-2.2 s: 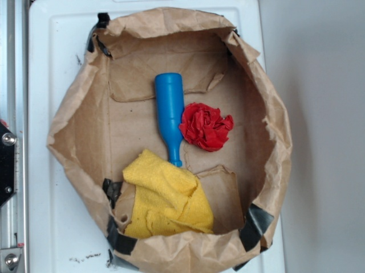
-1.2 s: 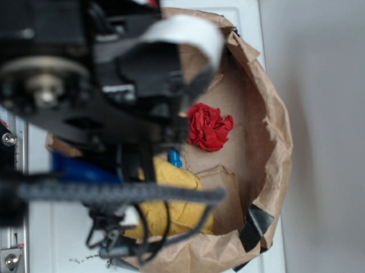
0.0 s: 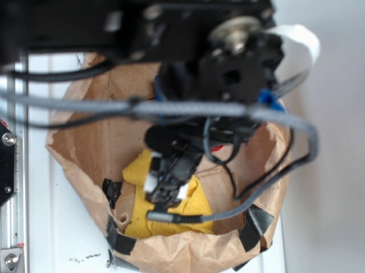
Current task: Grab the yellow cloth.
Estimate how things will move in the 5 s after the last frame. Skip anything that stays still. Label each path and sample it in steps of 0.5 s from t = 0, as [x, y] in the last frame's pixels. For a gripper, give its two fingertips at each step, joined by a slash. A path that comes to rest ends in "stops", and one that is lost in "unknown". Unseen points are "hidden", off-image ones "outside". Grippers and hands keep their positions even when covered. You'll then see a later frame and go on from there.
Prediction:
robot gripper: [173, 173]/[202, 114] [149, 166]/[187, 114] [149, 185]/[190, 136] [145, 208]/[186, 158] [136, 202]/[176, 152] [117, 202]/[156, 147] [115, 200]/[150, 147] [114, 225]/[152, 167] [124, 218]/[163, 159] [152, 193]/[191, 135] [159, 201]/[195, 147]

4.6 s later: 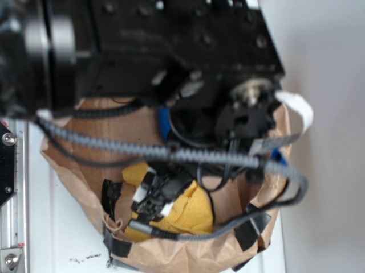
robot gripper: [160, 187]/[198, 130] [159, 204]/[195, 152] [166, 220]/[197, 170] [166, 231]/[193, 181] [166, 225]/[183, 193] [159, 226]/[173, 200] [140, 188]/[158, 163] [141, 162]/[169, 124] [154, 182]/[182, 135] [166, 206]/[192, 152] [163, 196]/[191, 142]

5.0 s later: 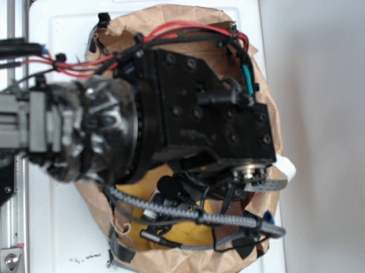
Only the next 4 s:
yellow cloth: [168, 203] [168, 203] [168, 202] [169, 201] [168, 197] [167, 194] [158, 189] [138, 183] [119, 176]
red crumpled paper: hidden hidden [200, 125] [200, 125] [208, 128] [218, 132] [220, 132] [213, 126] [205, 121]
robot gripper: [163, 196]/[191, 142] [159, 198]/[186, 146] [155, 199]/[179, 149] [158, 193]/[174, 161] [163, 188]/[174, 166] [167, 184]/[175, 168] [156, 181]/[166, 163] [122, 177]/[142, 150] [88, 173]/[118, 138]

